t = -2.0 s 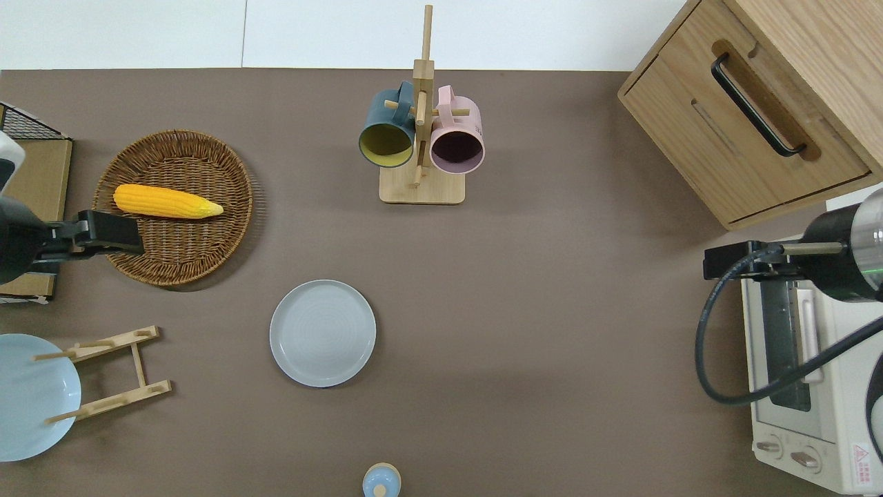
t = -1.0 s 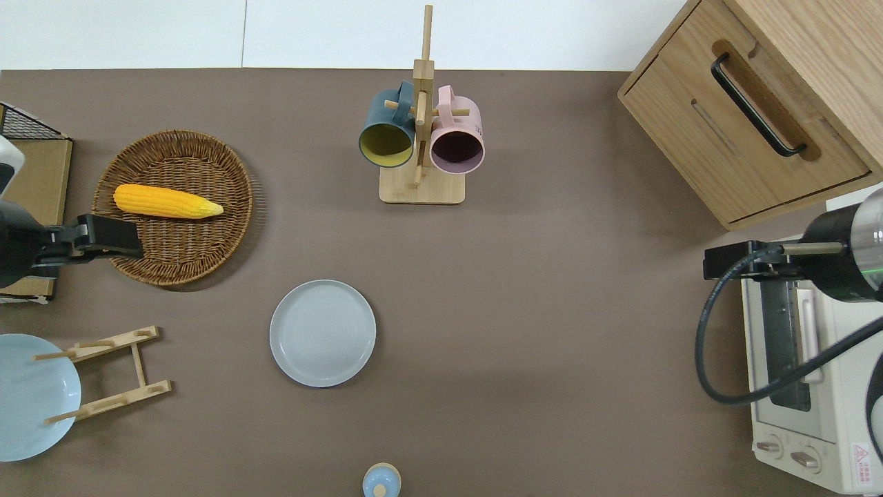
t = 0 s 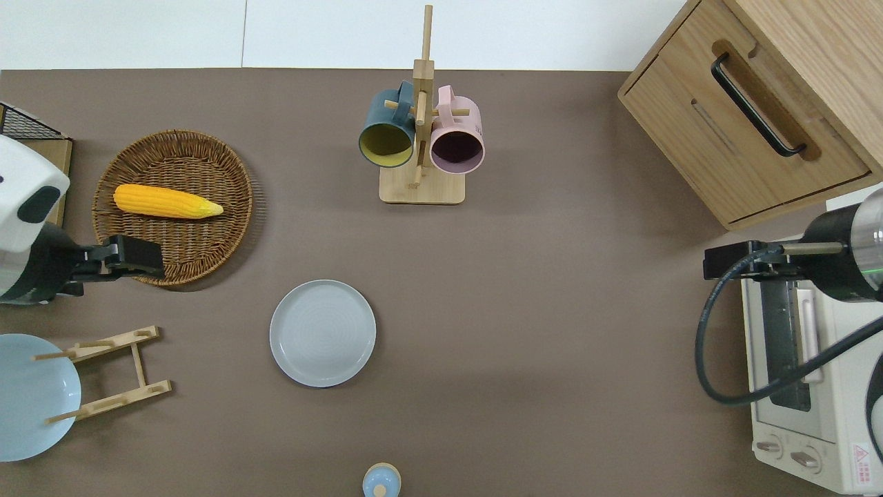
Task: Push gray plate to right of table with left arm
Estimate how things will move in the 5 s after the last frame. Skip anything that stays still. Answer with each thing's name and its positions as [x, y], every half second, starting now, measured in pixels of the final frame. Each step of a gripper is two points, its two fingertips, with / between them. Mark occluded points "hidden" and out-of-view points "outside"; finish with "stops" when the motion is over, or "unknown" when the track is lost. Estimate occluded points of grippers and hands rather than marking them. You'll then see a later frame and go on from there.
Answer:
gray plate: [323, 333] [323, 333] [323, 333] [323, 333] [323, 333] [323, 333] [324, 333] [331, 333] [340, 334] [350, 334] [383, 338]
robot's left gripper: [158, 270]/[83, 287] [204, 300]/[142, 315] [248, 324]/[192, 338] [274, 341]/[224, 355] [294, 343]/[248, 358] [292, 343]/[260, 353] [279, 346]/[277, 347] [279, 346]/[277, 347] [282, 346]/[280, 347] [304, 348]/[302, 348] [339, 353]/[338, 354]

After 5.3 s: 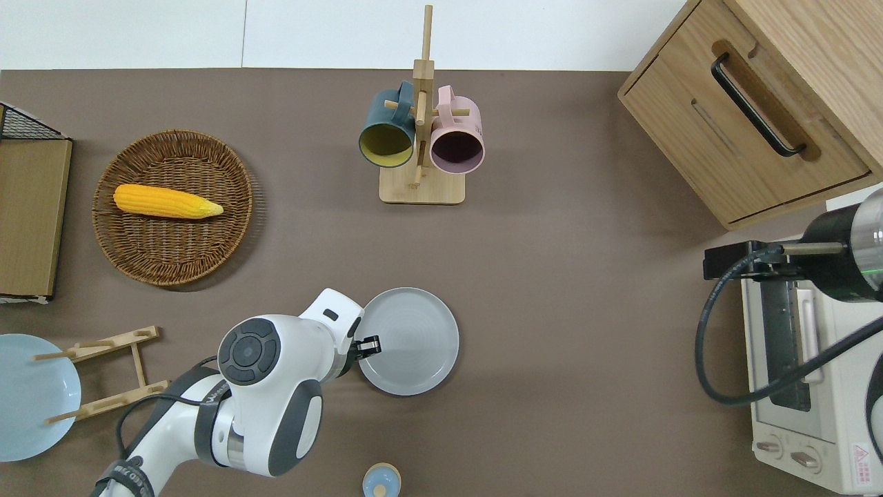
gray plate: [406, 341] [429, 342] [452, 344] [475, 345] [502, 340] [527, 332] [537, 329] stops
robot's left gripper: [360, 353]/[358, 354] [386, 352]/[385, 352] [408, 352]/[406, 353] [427, 353]/[425, 353] [454, 349]/[452, 349] [480, 341]/[479, 342] [490, 340]/[488, 340] [509, 338]/[480, 344] [508, 336]/[462, 348] [467, 326]/[419, 338] [381, 317]/[329, 329]

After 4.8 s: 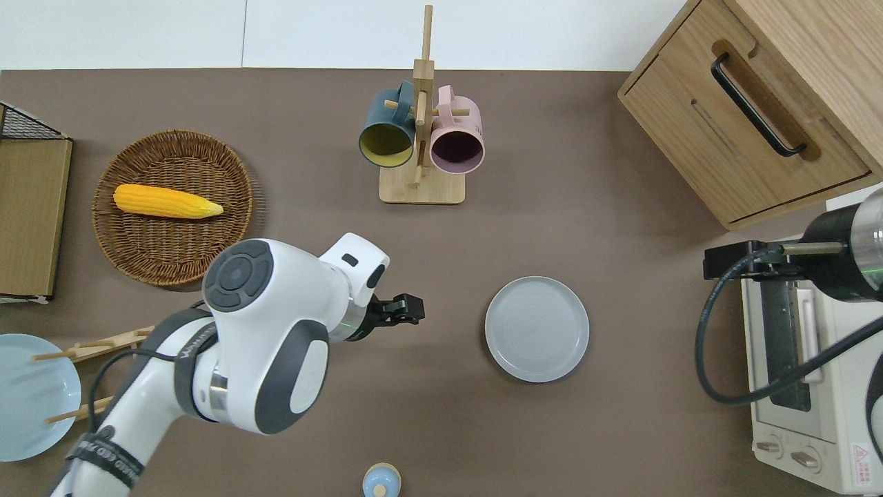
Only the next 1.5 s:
robot's left gripper: [413, 318]/[363, 330] [333, 312]/[279, 322] [247, 297]/[185, 306] [166, 277]/[91, 288]

